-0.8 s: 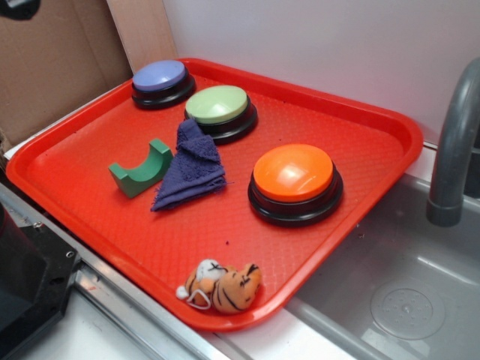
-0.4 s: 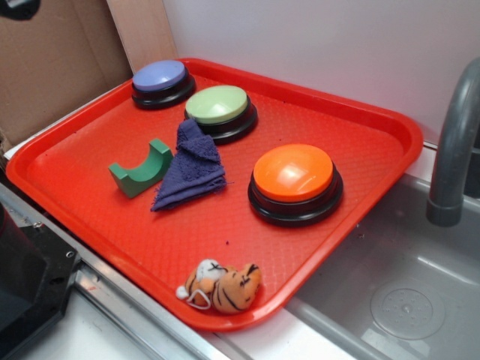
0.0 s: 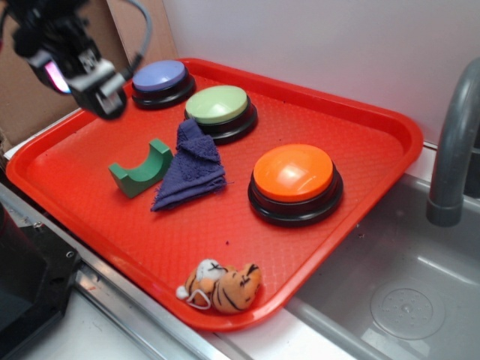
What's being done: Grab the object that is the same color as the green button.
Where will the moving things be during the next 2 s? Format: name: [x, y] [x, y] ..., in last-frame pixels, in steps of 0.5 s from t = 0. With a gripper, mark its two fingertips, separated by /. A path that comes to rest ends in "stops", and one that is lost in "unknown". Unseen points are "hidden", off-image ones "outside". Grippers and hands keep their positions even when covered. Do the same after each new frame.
green arch block: [141, 170] [135, 173] [131, 175] stops
robot's right gripper: [64, 87]/[100, 103] [127, 153]/[160, 175] [112, 167]/[141, 190] [133, 172]/[160, 192] [137, 176]/[162, 191]

